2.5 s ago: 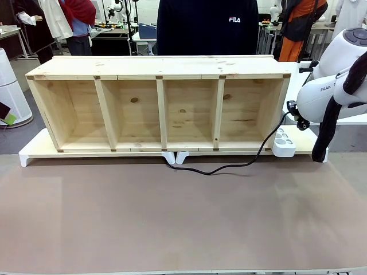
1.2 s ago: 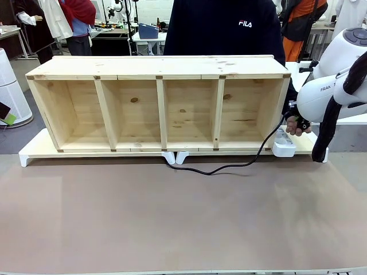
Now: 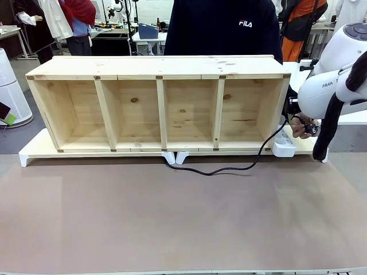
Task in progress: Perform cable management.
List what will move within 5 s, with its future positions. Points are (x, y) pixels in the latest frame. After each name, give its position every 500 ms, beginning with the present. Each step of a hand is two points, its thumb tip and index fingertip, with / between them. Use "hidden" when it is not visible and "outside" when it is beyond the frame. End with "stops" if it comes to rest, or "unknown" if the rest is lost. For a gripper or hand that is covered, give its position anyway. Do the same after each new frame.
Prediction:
black power cable with plug: (252, 167) (250, 168) (249, 169) (248, 168) (246, 167) (249, 160) (257, 157) (257, 169) (247, 176) (234, 185) (237, 184)
human hand: (307, 124)/(313, 133) (306, 115)/(311, 123) (304, 107)/(310, 114) (301, 101)/(308, 107) (299, 96)/(306, 101) (307, 97)/(316, 102) (329, 109)/(336, 114) (343, 112)/(349, 117) (349, 100)/(357, 104) (315, 92)/(324, 97) (302, 90)/(311, 96)

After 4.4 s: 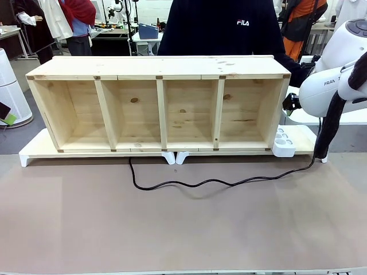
black power cable with plug: (234, 185) (235, 185) (243, 183) (243, 184) stops
human hand: (319, 93)/(327, 97) (303, 90)/(312, 95) (295, 93)/(305, 100) (290, 104)/(298, 109) (285, 114)/(292, 118) (280, 124)/(285, 128) (279, 124)/(285, 127) (280, 123)/(287, 127) (280, 123)/(287, 128) (279, 126)/(285, 127) (279, 130)/(284, 127)

